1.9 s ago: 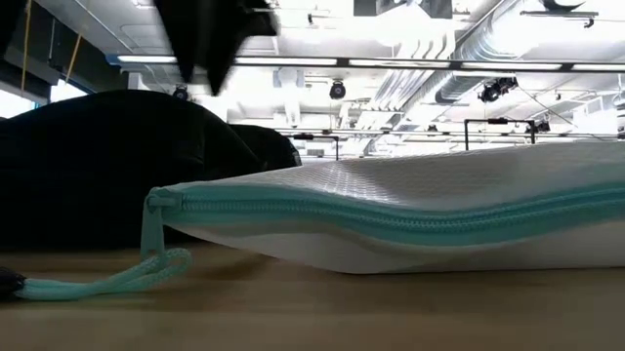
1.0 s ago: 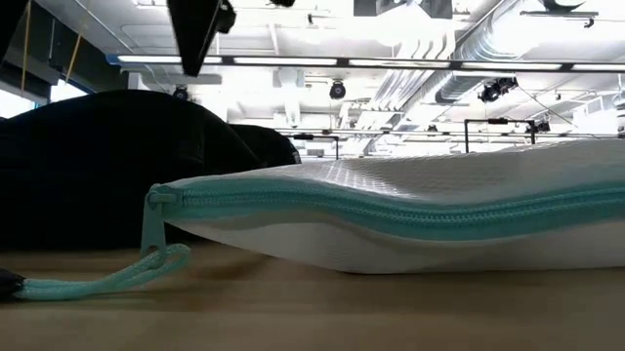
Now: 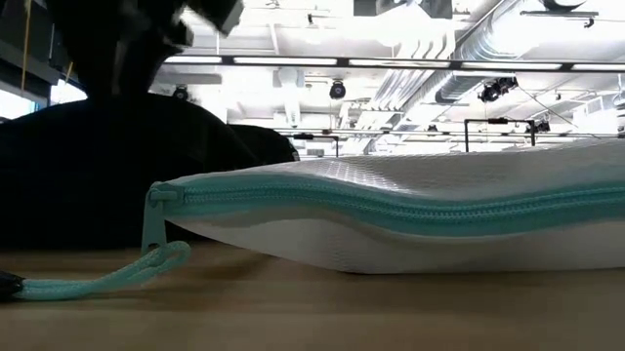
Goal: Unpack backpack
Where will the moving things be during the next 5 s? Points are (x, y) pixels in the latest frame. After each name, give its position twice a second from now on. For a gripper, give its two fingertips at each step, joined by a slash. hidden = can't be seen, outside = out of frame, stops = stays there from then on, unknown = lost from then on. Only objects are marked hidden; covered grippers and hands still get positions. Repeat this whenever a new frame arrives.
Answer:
black backpack: (121, 174) (137, 164) (181, 141) (195, 139) (187, 137) (176, 137) (174, 137) (166, 142) (158, 148) (155, 149) (153, 150)
white mesh pouch with teal zipper: (430, 207) (442, 208) (474, 213) (540, 215) (567, 210) (572, 186) (563, 181) (495, 135) (476, 168) (483, 161) (470, 165)
robot's left gripper: (131, 110)/(102, 112) (135, 144)/(125, 152) (292, 2)/(292, 2) outside outside outside outside outside outside outside outside

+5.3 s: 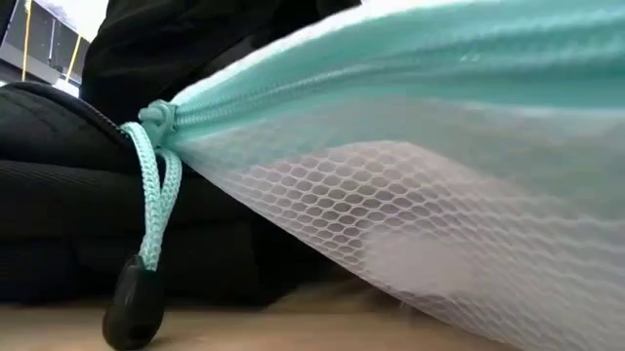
black backpack: (151, 151) (158, 151) (173, 145) (179, 140) (178, 138) (178, 138) (206, 134) (242, 128) (262, 135) (278, 145) (283, 150)
white mesh pouch with teal zipper: (449, 171) (453, 202) (521, 200) (561, 181) (564, 183) (570, 181) (515, 151) (444, 115) (400, 109) (364, 111) (355, 119)
robot's right gripper: outside/(598, 340) outside/(593, 332) outside outside outside outside outside outside (432, 80)/(430, 90) (416, 141)/(421, 134) (360, 148)/(375, 143)

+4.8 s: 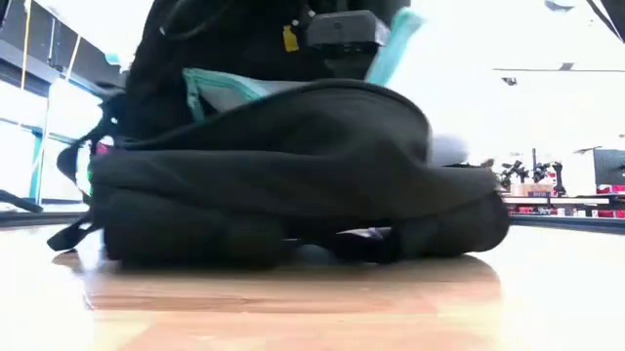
black backpack: (288, 151) (275, 148) (271, 145) (311, 141) (345, 142) (354, 149) (359, 156) (371, 156) (366, 155) (338, 148) (310, 141)
white mesh pouch with teal zipper: (342, 112) (374, 128) (416, 139) (488, 133) (524, 137) (476, 141) (423, 147) (435, 151) (435, 151) hidden hidden
robot's left gripper: outside outside outside (286, 22)/(288, 21) (216, 131)/(216, 131) (180, 207)/(180, 207) (192, 150)/(192, 150) outside (269, 50)/(267, 58) (279, 34)/(279, 35) outside
robot's right gripper: (363, 147)/(378, 141) (382, 172)/(392, 162) (412, 185)/(417, 171) (502, 176)/(488, 161) (544, 176)/(520, 161) (411, 194)/(419, 187) (391, 216)/(402, 205) (405, 222)/(412, 206) (405, 223)/(412, 207) (399, 223)/(407, 208) (299, 209)/(321, 200)

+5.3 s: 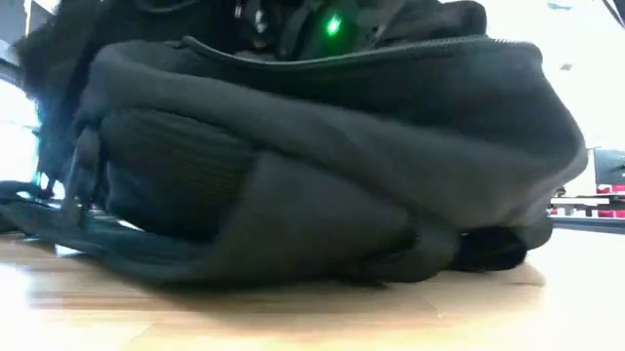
black backpack: (293, 137) (293, 130) (293, 124) (292, 123) (290, 124) (288, 125) (301, 126) (260, 131) (237, 132) (246, 135) (261, 138)
robot's right gripper: (251, 172)/(289, 153) (305, 162)/(325, 140) (332, 145)/(338, 123) (320, 150)/(334, 131) (346, 154)/(353, 129) (373, 151)/(370, 124) (496, 196)/(464, 156) (230, 162)/(260, 153) outside/(411, 3) (399, 116)/(400, 116) (525, 249)/(511, 216)

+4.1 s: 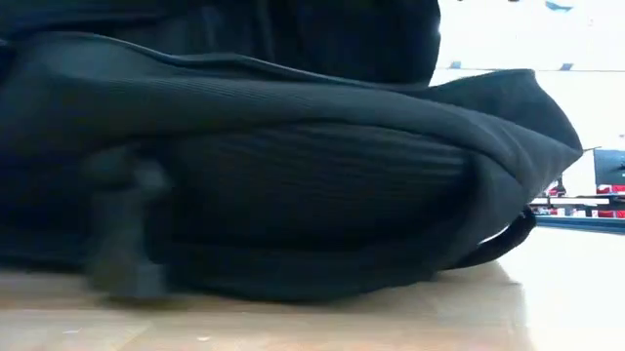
black backpack: (234, 132) (249, 135) (264, 139) (273, 143) (273, 146) (260, 145) (194, 130) (177, 127) stops
robot's left gripper: outside outside outside outside outside (327, 66)/(321, 81) (216, 29)/(216, 30) outside outside outside (164, 2)/(164, 2)
robot's right gripper: (499, 27)/(455, 15) (386, 139)/(400, 142) (536, 231)/(524, 205) (492, 120)/(492, 120) (505, 109)/(505, 108) (549, 97)/(548, 97) outside outside (375, 129)/(376, 129) (357, 184)/(357, 182) (369, 194)/(370, 191)

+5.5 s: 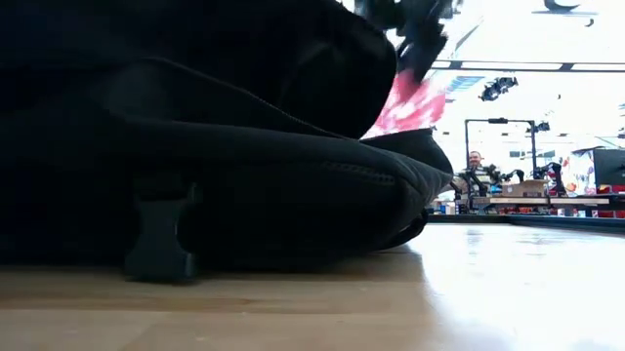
black backpack: (178, 125) (220, 122) (249, 127) (253, 139) (254, 147) stops
pink patterned pouch: (400, 112) (402, 73) hidden hidden hidden hidden hidden hidden hidden hidden hidden
robot's left gripper: outside outside outside outside (167, 53)/(167, 53) outside (318, 96)/(322, 97) (306, 188)/(307, 188) (314, 210)/(314, 210) (305, 214)/(305, 214) (314, 212)/(314, 212)
robot's right gripper: (408, 98)/(402, 106) (445, 68)/(412, 84) (279, 111)/(253, 120) (514, 82)/(440, 90) (406, 83)/(408, 85) (392, 133)/(403, 138) (407, 178)/(422, 185) (390, 201)/(411, 216) (359, 192)/(380, 212) (358, 168)/(375, 190) (388, 195)/(412, 210)

